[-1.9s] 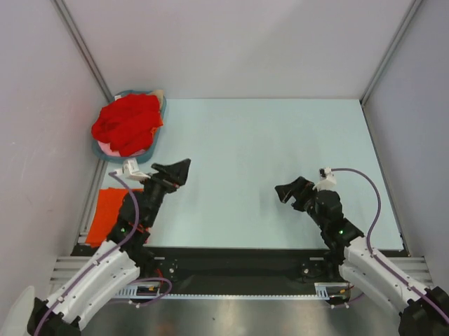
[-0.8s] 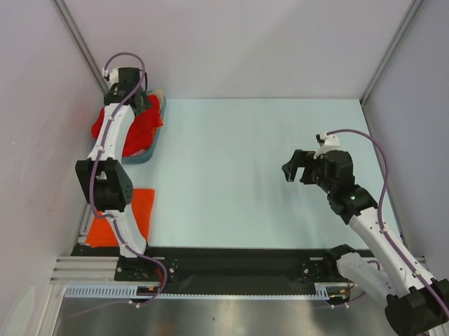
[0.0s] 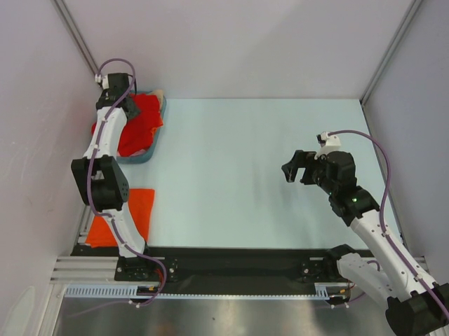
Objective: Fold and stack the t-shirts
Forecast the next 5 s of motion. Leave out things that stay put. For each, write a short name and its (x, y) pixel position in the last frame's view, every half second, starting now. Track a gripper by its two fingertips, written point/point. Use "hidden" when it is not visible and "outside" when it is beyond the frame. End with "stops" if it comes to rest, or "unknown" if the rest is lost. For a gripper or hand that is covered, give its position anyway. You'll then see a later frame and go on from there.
red t-shirt: (128, 124) (128, 122) (128, 119) (132, 93) (188, 128) (222, 186) (226, 201) (223, 195) (214, 174) (167, 133) (144, 130)
robot's left gripper: (125, 120)/(132, 116) (130, 121)/(134, 119) (133, 122)/(133, 122) (129, 53)/(129, 53) outside (228, 112)/(228, 112) (218, 116)/(218, 116) (219, 118)/(219, 118) (211, 121)/(211, 121) (91, 94)/(91, 94) (22, 134)/(22, 134)
robot's right gripper: (283, 166)/(306, 166) (284, 166)/(306, 166) (284, 166)/(306, 165) (283, 163)/(305, 163) (283, 162)/(304, 162) (256, 194)/(273, 185) (258, 186)/(277, 185) (238, 175)/(253, 169) (248, 166)/(248, 166) (220, 63)/(220, 63) (219, 31)/(219, 31)

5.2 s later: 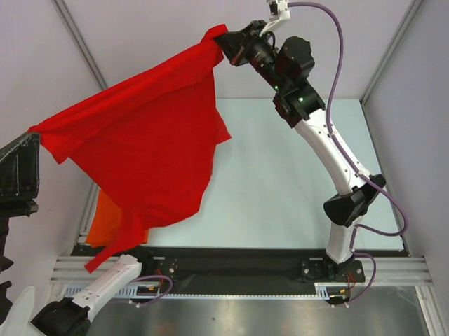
red t-shirt: (147, 139) (145, 132) (200, 133) (249, 142) (256, 151) (256, 152) (256, 152) (256, 152) (254, 150) (250, 148) (251, 147)
robot's left gripper: (34, 127)/(34, 127) (38, 119)/(38, 119) (198, 119)/(198, 119) (284, 201)/(284, 201) (286, 203)/(302, 211) (199, 163)/(216, 162) (169, 177)/(181, 170) (176, 182)/(185, 176) (172, 174)/(182, 168) (195, 177)/(209, 174) (260, 197)/(271, 200)
robot's right gripper: (216, 34)/(216, 34) (196, 34)/(196, 34) (264, 62)/(264, 62) (309, 118)/(309, 118) (316, 124)/(327, 129) (296, 149)/(310, 153) (301, 179)/(310, 184) (300, 185)/(302, 186) (284, 175)/(284, 175) (284, 177)/(295, 183) (286, 199)/(294, 204)

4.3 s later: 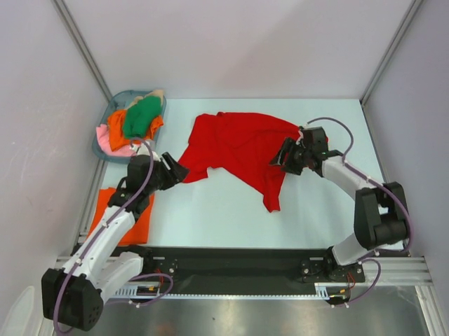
robot's left gripper: (176, 176)/(188, 170) (248, 190)/(259, 193) (266, 201)/(275, 203) (260, 198)/(266, 199) (260, 196)/(266, 197) (259, 195)/(265, 196) (258, 195)/(264, 195) (208, 176)/(220, 174) (167, 178)/(175, 173) stops
robot's right gripper: (271, 164)/(281, 169) (288, 199)/(295, 203) (286, 204)/(295, 210) (279, 205)/(286, 210) (272, 204)/(278, 209) (270, 203)/(275, 207) (274, 206)/(274, 206) (288, 199)/(288, 199) (298, 192)/(298, 192) (306, 191)/(306, 191) (306, 192)/(306, 192)

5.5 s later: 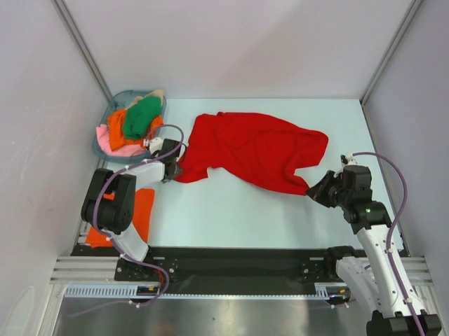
red t-shirt: (252, 147) (251, 146) (250, 145) (241, 144) (228, 163) (232, 197) (253, 193) (261, 177) (268, 155) (252, 114) (241, 127)
robot's left gripper: (167, 177)/(173, 173) (167, 175)/(170, 173) (169, 171)/(169, 171) (152, 117)/(152, 117) (27, 75)/(27, 75) (81, 25)/(81, 25) (211, 89)/(211, 89) (220, 80)/(220, 80) (214, 67)/(214, 67) (154, 3)/(154, 3) (71, 2)/(71, 2)
robot's right gripper: (307, 192)/(307, 192) (309, 189)/(309, 189) (311, 185)/(311, 185) (344, 145)/(344, 145) (439, 104)/(439, 104) (411, 105)/(411, 105) (348, 135)/(348, 135) (351, 122)/(351, 122) (358, 113)/(358, 113) (400, 93)/(400, 93) (435, 105)/(435, 105)

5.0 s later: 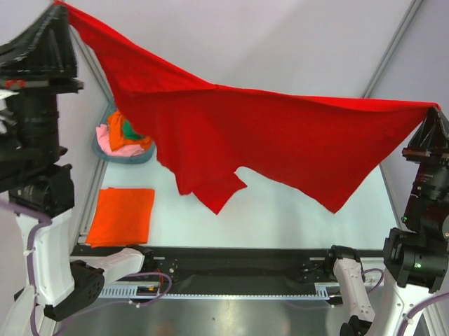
red t-shirt: (240, 127) (246, 152) (269, 166) (270, 167) (271, 169) (271, 167) (272, 163) (272, 161) (272, 166) stops
robot's left gripper: outside outside (206, 59)/(206, 59) (218, 70)/(218, 70) (235, 82)/(235, 82) (228, 72)/(228, 72) (223, 63)/(223, 63) (224, 66)/(227, 65) (202, 99)/(216, 96) (191, 148)/(201, 146) (193, 156)/(202, 154)
robot's right gripper: (436, 105)/(436, 105) (396, 103)/(396, 103) (364, 117)/(364, 117) (354, 134)/(354, 134) (367, 128)/(367, 128) (365, 130)/(365, 130) (362, 125)/(362, 125) (362, 123)/(363, 123) (356, 117)/(368, 125) (292, 140)/(305, 145) (260, 172)/(272, 173)

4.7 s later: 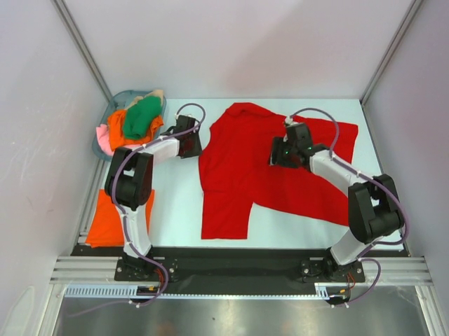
red t-shirt: (272, 168) (272, 168) (265, 168) (256, 169) (253, 171) (253, 171) (253, 171) (252, 173) stops
robot's left gripper: (192, 155)/(200, 154) (197, 155)/(197, 155) (185, 159)/(185, 159) (174, 162)/(174, 162) (160, 168)/(175, 159) (176, 210)/(188, 205) (185, 214)/(198, 208) (197, 213)/(197, 213) (180, 212)/(194, 206) (193, 121)/(209, 117) (198, 98)/(208, 98)
robot's right gripper: (269, 162)/(282, 164) (248, 184)/(258, 183) (221, 217)/(226, 215) (203, 235)/(207, 233) (214, 216)/(224, 211) (290, 195)/(303, 201) (304, 201)/(314, 210) (305, 198)/(316, 206) (305, 169)/(317, 179) (323, 127)/(335, 137) (328, 119)/(339, 129)

